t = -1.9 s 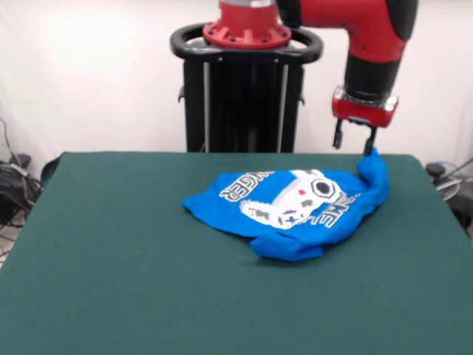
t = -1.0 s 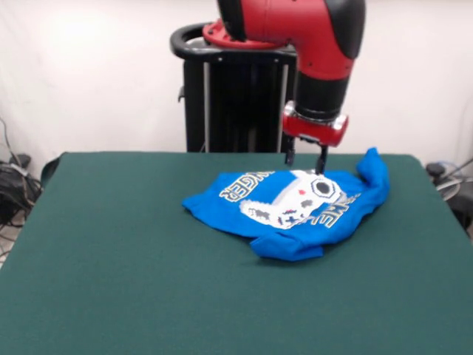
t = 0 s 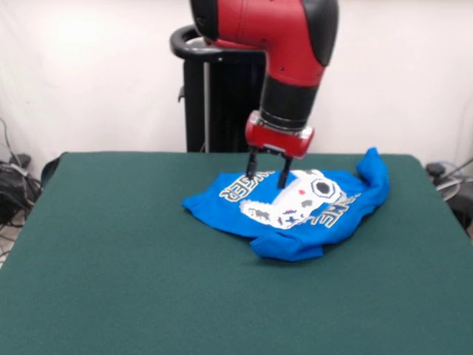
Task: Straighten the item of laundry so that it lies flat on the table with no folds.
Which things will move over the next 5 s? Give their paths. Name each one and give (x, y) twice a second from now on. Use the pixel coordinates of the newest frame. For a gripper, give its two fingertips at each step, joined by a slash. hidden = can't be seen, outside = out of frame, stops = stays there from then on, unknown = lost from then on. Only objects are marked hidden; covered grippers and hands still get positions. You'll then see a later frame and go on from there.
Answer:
blue printed T-shirt: (291, 206) (291, 206) (291, 206) (289, 207) (284, 208) (264, 211) (257, 212) (256, 212) (256, 212) (244, 212) (217, 209)
gripper: (279, 183)/(258, 177) (248, 197)/(227, 191) (232, 210)/(211, 205) (231, 210)/(211, 207) (219, 209)/(219, 209) (194, 208)/(194, 208) (188, 209)/(188, 209) (188, 210)/(188, 210) (189, 208)/(189, 208) (177, 206)/(177, 206) (150, 190)/(150, 190)

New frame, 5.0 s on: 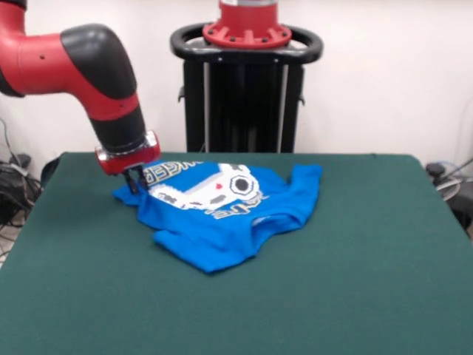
blue printed T-shirt: (217, 209) (188, 202) (156, 202) (138, 203) stops
gripper: (150, 190)/(150, 190) (118, 175)/(118, 175) (80, 173)/(80, 173) (53, 174)/(53, 174) (76, 173)/(53, 176) (135, 175)/(113, 181) (178, 186)/(156, 192) (202, 208)/(180, 212) (209, 213)/(187, 215) (206, 215)/(185, 217) (206, 216)/(190, 217)

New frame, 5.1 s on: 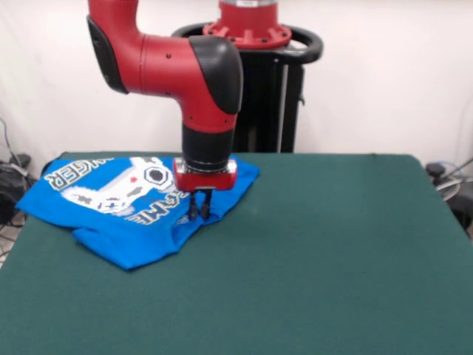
blue printed T-shirt: (137, 203) (137, 203) (138, 204) (142, 205) (159, 211) (188, 220) (221, 227) (244, 233) (255, 236) (262, 240) (283, 257)
gripper: (205, 216)/(195, 217) (205, 216)/(205, 216) (205, 216)/(205, 216) (210, 217)/(210, 217) (232, 225)/(232, 225) (267, 235)/(267, 235) (307, 240)/(307, 240) (330, 246)/(330, 246) (342, 254)/(342, 254) (348, 261)/(348, 261) (363, 287)/(363, 287)

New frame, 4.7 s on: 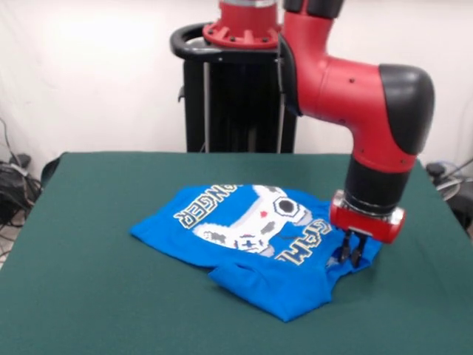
blue printed T-shirt: (265, 242) (291, 264) (315, 283) (326, 291) stops
gripper: (348, 261)/(348, 261) (363, 286)/(363, 286) (396, 321)/(396, 321) (409, 341)/(409, 341) (413, 327)/(381, 314) (388, 263)/(357, 250) (340, 218)/(314, 205) (277, 223)/(254, 210) (232, 242)/(209, 228) (239, 249)/(215, 237) (247, 262)/(224, 253)

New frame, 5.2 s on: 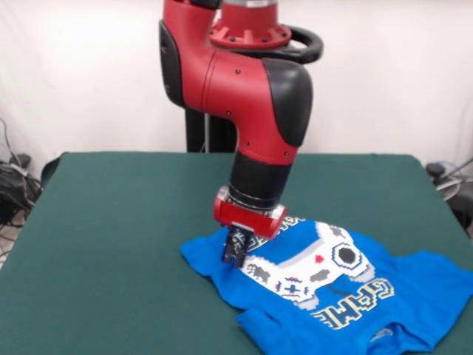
blue printed T-shirt: (326, 291) (326, 291) (308, 288) (308, 288) (308, 288) (308, 288) (308, 288) (308, 288) (308, 289) (303, 290) (256, 279)
gripper: (242, 265)/(227, 259) (233, 262)/(233, 262) (189, 246)/(189, 246) (105, 211)/(105, 211) (102, 208)/(102, 208) (157, 220)/(134, 215) (198, 229)/(175, 225) (225, 247)/(202, 244) (221, 249)/(198, 245) (214, 250)/(214, 250) (176, 249)/(176, 249)

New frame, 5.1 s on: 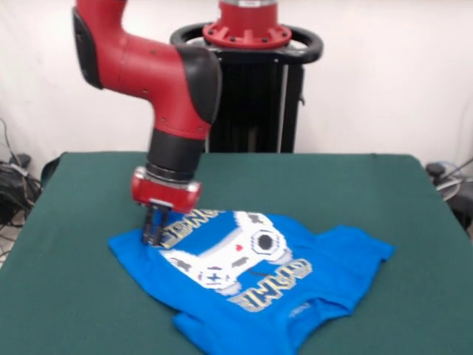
blue printed T-shirt: (245, 277) (200, 261) (186, 254) stops
gripper: (158, 242)/(158, 242) (116, 214)/(116, 214) (107, 206)/(107, 206) (110, 218)/(110, 218) (108, 216)/(87, 209) (125, 207)/(104, 200) (142, 201)/(122, 193) (157, 200)/(138, 191) (188, 188)/(170, 179) (205, 191)/(189, 182) (198, 203)/(184, 192)

